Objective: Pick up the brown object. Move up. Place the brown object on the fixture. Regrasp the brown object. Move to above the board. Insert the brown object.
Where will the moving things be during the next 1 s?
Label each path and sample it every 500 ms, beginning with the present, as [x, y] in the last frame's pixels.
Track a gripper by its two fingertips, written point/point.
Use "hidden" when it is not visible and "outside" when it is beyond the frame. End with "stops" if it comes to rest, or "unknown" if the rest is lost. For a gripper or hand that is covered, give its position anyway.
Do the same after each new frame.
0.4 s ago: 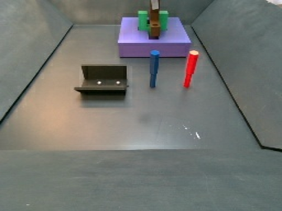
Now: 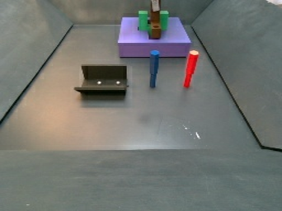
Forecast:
gripper: [153, 5]/[154, 8] [152, 6]/[153, 10] [150, 9]/[150, 12]

